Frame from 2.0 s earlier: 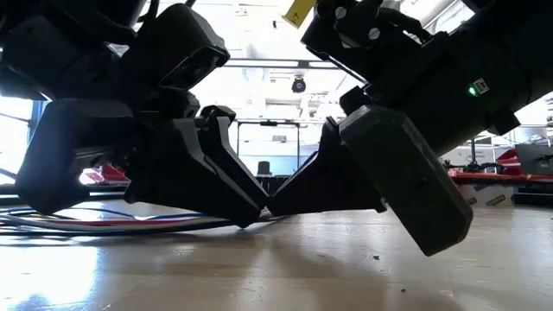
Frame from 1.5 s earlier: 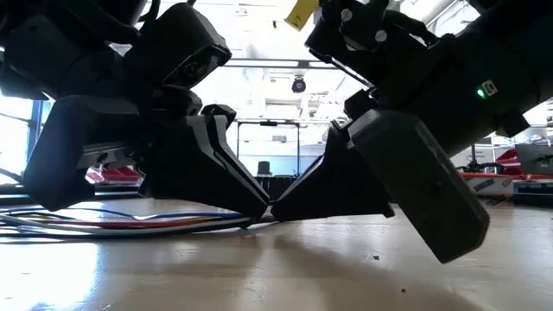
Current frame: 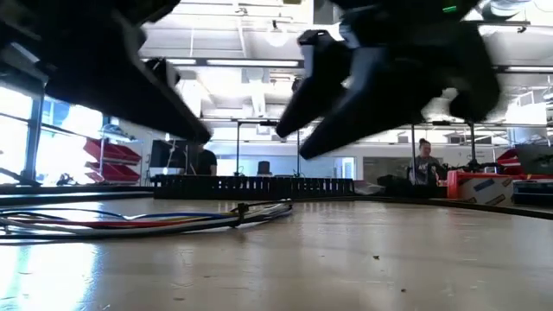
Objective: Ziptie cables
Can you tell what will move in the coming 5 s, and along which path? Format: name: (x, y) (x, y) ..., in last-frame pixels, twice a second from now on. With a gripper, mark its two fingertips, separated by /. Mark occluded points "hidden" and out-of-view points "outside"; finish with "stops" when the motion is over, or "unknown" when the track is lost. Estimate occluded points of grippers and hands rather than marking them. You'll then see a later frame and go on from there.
multicolored cable bundle: (134, 221) (134, 221) (151, 217) (200, 198) (213, 175) (195, 186) (181, 199) (173, 219) stops
black zip tie: (389, 200) (389, 200) (397, 207) (365, 154) (372, 112) (416, 133) (425, 150) (423, 146) (423, 140) stops
robot's left gripper: (208, 139)/(195, 137) (183, 220)/(172, 230) (230, 195)/(229, 205) (259, 209)/(262, 227) (244, 228)/(244, 235) (227, 228)/(227, 228) (223, 232)/(223, 232) (163, 144)/(140, 147) (215, 136)/(214, 138) (210, 175)/(208, 179) (205, 185)/(205, 185)
robot's right gripper: (301, 154)/(280, 135) (290, 214)/(271, 202) (320, 217)/(319, 217) (348, 179)/(348, 179) (380, 145)/(380, 145) (440, 180)/(410, 174) (426, 214)/(393, 199) (452, 193)/(421, 188) (385, 117)/(373, 127) (409, 74)/(388, 95) (421, 56)/(397, 83)

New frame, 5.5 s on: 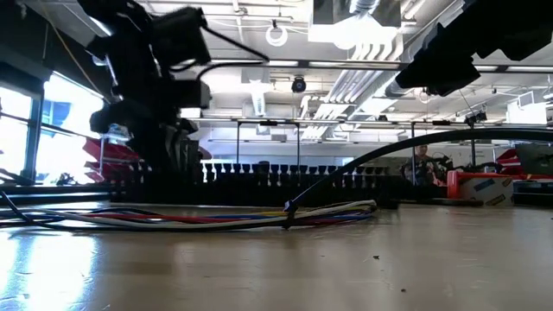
multicolored cable bundle: (173, 219) (179, 220) (182, 220) (192, 214) (207, 198) (222, 183) (209, 179) (189, 178) (177, 157) (177, 177) (177, 183)
black zip tie: (423, 140) (419, 118) (398, 107) (354, 78) (321, 50) (287, 23) (264, 22) (242, 27) (210, 27) (120, 119) (99, 140)
black slotted cable duct: (252, 185) (261, 187) (265, 191) stops
robot's left gripper: (178, 184)/(177, 184) (188, 170)/(183, 173) (206, 105)/(197, 104) (202, 147)/(189, 153) (271, 203)/(267, 220) (225, 232)/(223, 240) (187, 239)/(187, 240) (161, 254)/(161, 254) (147, 204)/(147, 204) (111, 233)/(110, 233) (111, 233)/(111, 233)
robot's right gripper: (428, 52)/(399, 80) (402, 117)/(378, 129) (392, 226)/(364, 216) (389, 164)/(388, 164) (391, 150)/(391, 150) (422, 115)/(420, 116) (540, 190)/(462, 182) (440, 235)/(399, 215) (454, 255)/(437, 250) (457, 224)/(427, 217) (447, 284)/(408, 265)

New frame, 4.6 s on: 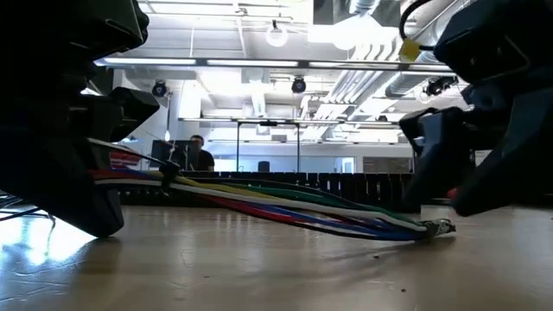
multicolored cable bundle: (177, 184) (177, 183) (184, 160) (192, 137) (199, 123) (212, 106) (238, 136) (254, 167) (268, 191) (272, 194) (251, 171)
black zip tie: (99, 143) (99, 140) (105, 107) (110, 74) (121, 10) (321, 3) (184, 27) (201, 39) (213, 53) (203, 62) (169, 61)
robot's left gripper: (108, 234)/(108, 234) (112, 232)/(112, 232) (165, 203)/(143, 217) (238, 181)/(226, 197) (179, 186)/(179, 199) (149, 201)/(149, 202) (124, 220)/(124, 220) (147, 168)/(122, 182) (319, 113)/(323, 126) (338, 89)/(344, 99) (346, 141)/(360, 146)
robot's right gripper: (452, 213)/(410, 205) (447, 289)/(426, 279) (456, 188)/(455, 188) (421, 19)/(421, 20) outside outside outside outside outside outside outside

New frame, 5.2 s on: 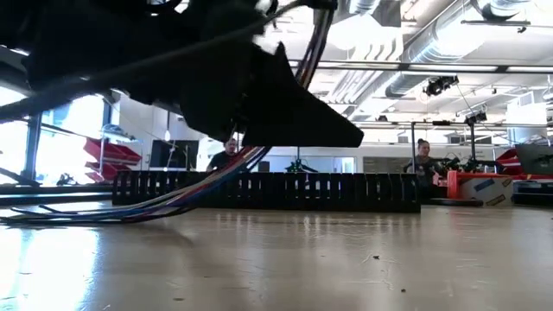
multicolored cable bundle: (242, 162) (247, 146) (252, 129) (241, 125) (224, 148) (232, 182) (254, 191) (281, 195) stops
black zip tie: (156, 60) (170, 108) (185, 155) (181, 179) (177, 167) (218, 153) (267, 147) (318, 143) (313, 142) (308, 141) (302, 139)
black slotted cable duct: (265, 191) (265, 191) (265, 191) (265, 191) (265, 191) (265, 191) (278, 191) (293, 192) stops
robot's left gripper: (342, 137)/(361, 139) (255, 180)/(255, 181) (183, 162)/(183, 162) (160, 117)/(160, 117) (121, 174)/(121, 174) (108, 188)/(106, 191) (120, 172)/(116, 185) (148, 127)/(146, 135) (150, 93)/(147, 94) (141, 75)/(137, 73) (132, 89)/(128, 85)
robot's right gripper: outside outside outside (421, 49)/(421, 49) (362, 98)/(362, 98) (368, 131)/(368, 131) (411, 149)/(411, 149) (434, 180)/(434, 179) (439, 171)/(435, 169) (459, 171)/(448, 164) (425, 146)/(417, 145)

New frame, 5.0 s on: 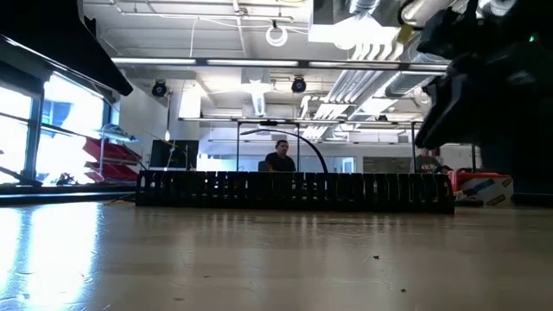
multicolored cable bundle: (281, 196) (291, 198) (301, 199) (307, 200) (307, 200) (308, 201) (309, 201) (309, 201) (309, 201) (319, 201) (326, 201)
black zip tie: (302, 139) (292, 132) (281, 124) (275, 120) (275, 120) (275, 119) (275, 119) (275, 119) (275, 119) (281, 121) (283, 122)
black slotted cable duct: (295, 192) (310, 193) (326, 194) (335, 194) (335, 194) (336, 195) (338, 195) (338, 195) (338, 195) (352, 195) (362, 195)
robot's left gripper: (132, 89)/(128, 85) (144, 106)/(144, 104) (134, 118)/(137, 120) (135, 172)/(135, 173) (144, 160)/(145, 161) (139, 186)/(140, 186) (133, 131)/(132, 130) (150, 163)/(151, 164) (155, 166)/(156, 167) (160, 165)/(161, 166) (149, 192)/(150, 193)
robot's right gripper: (425, 146)/(417, 145) (381, 195)/(375, 191) (426, 197)/(416, 198) (437, 200)/(426, 201) (434, 197)/(424, 197) stops

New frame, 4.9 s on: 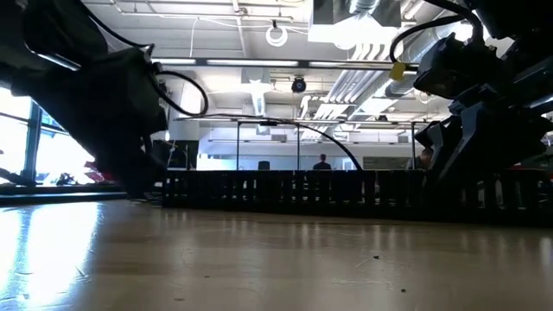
multicolored cable bundle: (327, 201) (323, 201) (319, 201) (315, 200) (315, 200) (315, 200) (298, 201) (276, 202) (255, 204) stops
black zip tie: (285, 122) (274, 121) (264, 119) (255, 118) (255, 118) (255, 118) (290, 111) (334, 101) (378, 91) (385, 89) (385, 89)
black slotted cable duct: (363, 195) (360, 195) (358, 195) (356, 195) (356, 195) (356, 195) (330, 195) (297, 194) (265, 194) (258, 194) (258, 194)
long black duct cover: (69, 198) (69, 198) (69, 198) (74, 199) (151, 198) (196, 199) hidden hidden hidden hidden hidden
robot's left gripper: (153, 186)/(154, 187) (147, 157)/(148, 158) (103, 170)/(116, 175) (143, 195)/(149, 196) (257, 201)/(259, 200) (332, 129)/(332, 129) (254, 177)/(254, 177) (240, 174)/(240, 174) (206, 100)/(206, 100) (159, 154)/(159, 154) (167, 146)/(167, 146)
robot's right gripper: (434, 195)/(425, 196) (420, 171)/(410, 172) (366, 37)/(357, 50) outside/(359, 18) outside/(359, 8) (376, 32)/(365, 50) (349, 166)/(351, 164) (329, 183)/(329, 179) (279, 118)/(283, 121) (241, 158)/(247, 159) (228, 201)/(235, 196)

